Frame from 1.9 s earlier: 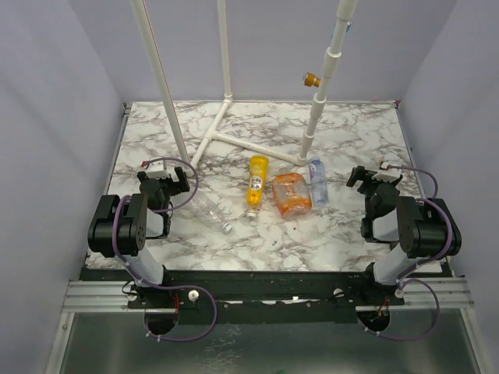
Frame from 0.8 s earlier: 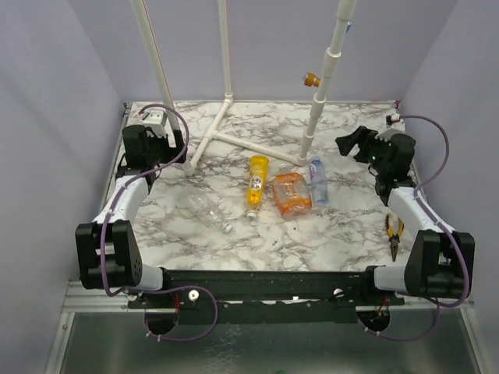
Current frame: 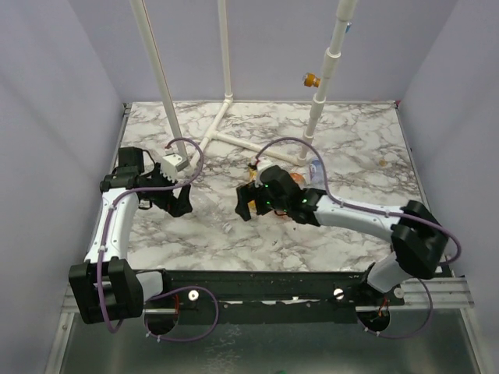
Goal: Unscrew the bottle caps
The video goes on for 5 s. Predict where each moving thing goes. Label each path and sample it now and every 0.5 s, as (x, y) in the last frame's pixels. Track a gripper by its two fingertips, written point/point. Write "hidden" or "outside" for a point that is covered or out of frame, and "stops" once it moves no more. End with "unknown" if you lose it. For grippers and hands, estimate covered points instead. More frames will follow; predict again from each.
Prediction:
clear plastic bottle: (206, 210) (206, 210) (206, 210) (200, 199) (200, 195) (206, 201) (209, 204) (206, 203) (202, 203) (202, 201) (201, 188)
robot's left gripper: (174, 194)/(192, 208) (181, 197)/(194, 219) (182, 196)/(195, 220) (182, 195)/(194, 220) (197, 187)/(198, 219) (203, 189)/(200, 218) (203, 195)/(199, 223) (202, 185)/(199, 214) (207, 190)/(201, 217) (205, 191)/(201, 210) (200, 180)/(203, 200)
robot's right gripper: (236, 208)/(259, 197) (217, 218)/(235, 204) (208, 231)/(222, 216) (213, 224)/(219, 217) (222, 220)/(228, 214) (220, 222)/(226, 216) (222, 220)/(229, 213) (220, 222)/(227, 216) (217, 224)/(224, 218) (217, 225)/(224, 217) (207, 194)/(229, 179)

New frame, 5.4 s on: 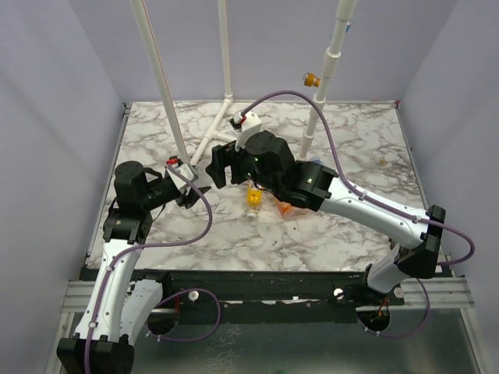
clear plastic bottle: (201, 178) (203, 171) (205, 168) (207, 168) (213, 175) (212, 173) (203, 160) (203, 159) (206, 161) (217, 178) (219, 181)
small white bottle cap: hidden hidden hidden hidden hidden (207, 135) (203, 125) hidden hidden hidden (212, 144)
robot's left gripper: (201, 168)/(211, 186) (205, 169)/(216, 184) (204, 163)/(215, 177) (205, 161)/(216, 174) (218, 162)/(225, 176) (222, 167)/(227, 181) (203, 150)/(215, 161) (201, 148)/(214, 159) (205, 153)/(217, 163) (222, 169)/(228, 183) (226, 177)/(229, 191)
robot's right gripper: (207, 168)/(231, 156) (199, 141)/(219, 134) (206, 138)/(218, 135) (204, 136)/(212, 133) (202, 139)/(205, 132) (200, 154)/(206, 133) (196, 131)/(221, 116) (193, 124)/(207, 117) (195, 128)/(202, 123) (198, 149)/(200, 140) (207, 169)/(205, 143)

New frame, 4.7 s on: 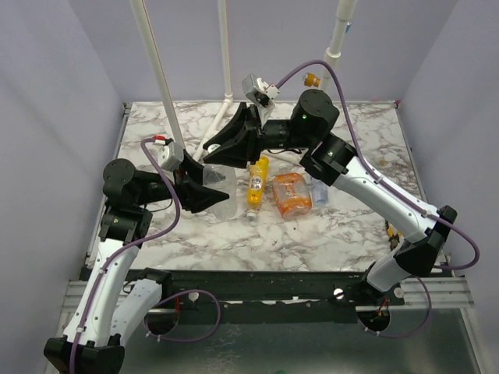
clear plastic bottle: (221, 186) (217, 175) (205, 161) (204, 160) (204, 160) (209, 169) (216, 180) (222, 192) stops
small white bottle cap: (213, 148) (212, 141) hidden hidden hidden hidden hidden (249, 124) hidden hidden hidden
robot's left gripper: (225, 176)/(229, 191) (219, 165)/(226, 179) (205, 152)/(217, 163) (204, 152)/(216, 162) (203, 153)/(216, 162) (210, 158)/(220, 168) (227, 178)/(230, 193) (228, 186)/(230, 201) stops
robot's right gripper: (204, 160)/(202, 150) (204, 155)/(216, 130) (190, 121)/(210, 106) (189, 126)/(205, 116) (191, 128)/(198, 124) (195, 134)/(201, 129) (208, 158)/(207, 149) (242, 129)/(244, 121) (315, 182)/(322, 184) (321, 218)/(328, 222) (317, 220)/(324, 224)

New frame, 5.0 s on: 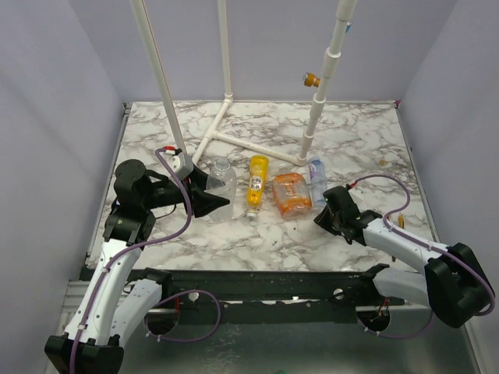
clear plastic bottle: (221, 190) (221, 190) (222, 190) (223, 190) (223, 190) (223, 192) (243, 188) (242, 162) (237, 150) stops
robot's left gripper: (226, 184)/(230, 199) (226, 183)/(230, 198) (225, 185)/(230, 198) (225, 185)/(231, 197) (224, 183)/(231, 196) (226, 187)/(232, 199) (217, 178)/(232, 202) (205, 182)/(223, 206) stops
robot's right gripper: (318, 220)/(324, 224) (311, 218)/(327, 228) (278, 170)/(294, 171) (236, 176)/(243, 166) (225, 176)/(233, 166) (210, 167)/(214, 163) (226, 163)/(232, 158) (225, 136)/(232, 132) (224, 127)/(231, 123) (222, 132)/(237, 125) (222, 133)/(246, 123)

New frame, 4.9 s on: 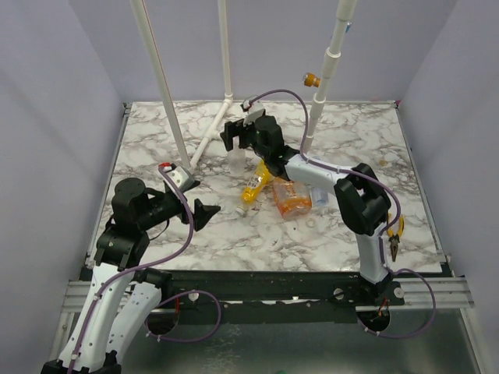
yellow bottle: (257, 184) (257, 184) (257, 184) (257, 184) (256, 185) (252, 194) (244, 212) (242, 216) (238, 216) (232, 224) (227, 231)
robot's left gripper: (201, 183)/(221, 206) (202, 181)/(221, 204) (203, 178)/(222, 202) (204, 179)/(222, 203) (203, 179)/(222, 204) (205, 180)/(223, 205) (207, 180)/(223, 208) (208, 182)/(223, 211) (209, 181)/(223, 210) (208, 180)/(216, 214) (207, 187)/(216, 221)
robot's right gripper: (221, 134)/(243, 125) (232, 143)/(258, 138) (238, 181)/(264, 177) (246, 175)/(272, 172) (250, 178)/(267, 176) (250, 185)/(263, 182) (237, 210)/(248, 204) (235, 226)/(254, 212) (238, 232)/(252, 222) (231, 212)/(245, 202) (239, 244)/(255, 226)

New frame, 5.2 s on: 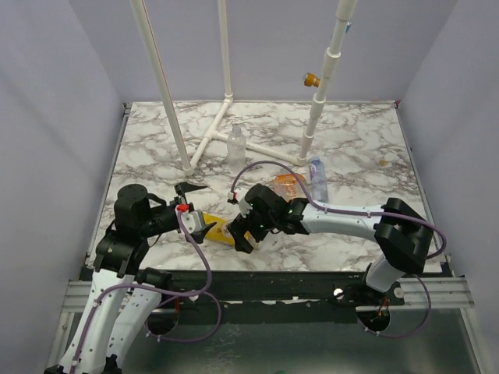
yellow bottle: (226, 231) (224, 229) (223, 228) (222, 228) (221, 229) (221, 223) (213, 213) (203, 212) stops
robot's left gripper: (208, 188)/(217, 221) (209, 185)/(219, 218) (209, 186)/(218, 220) (209, 189)/(216, 223) (210, 193)/(214, 227) (210, 204)/(211, 237) (215, 206)/(209, 237) (214, 200)/(207, 229) (214, 203)/(207, 228) (212, 205)/(206, 226) (214, 195)/(214, 217)
robot's right gripper: (236, 247)/(251, 228) (228, 249)/(241, 228) (236, 238)/(245, 226) (235, 241)/(246, 228) (231, 252)/(244, 233) (234, 241)/(241, 232) (224, 228)/(231, 218) (220, 229)/(227, 218) (218, 230)/(225, 219) (218, 231)/(226, 217) (214, 210)/(235, 187)

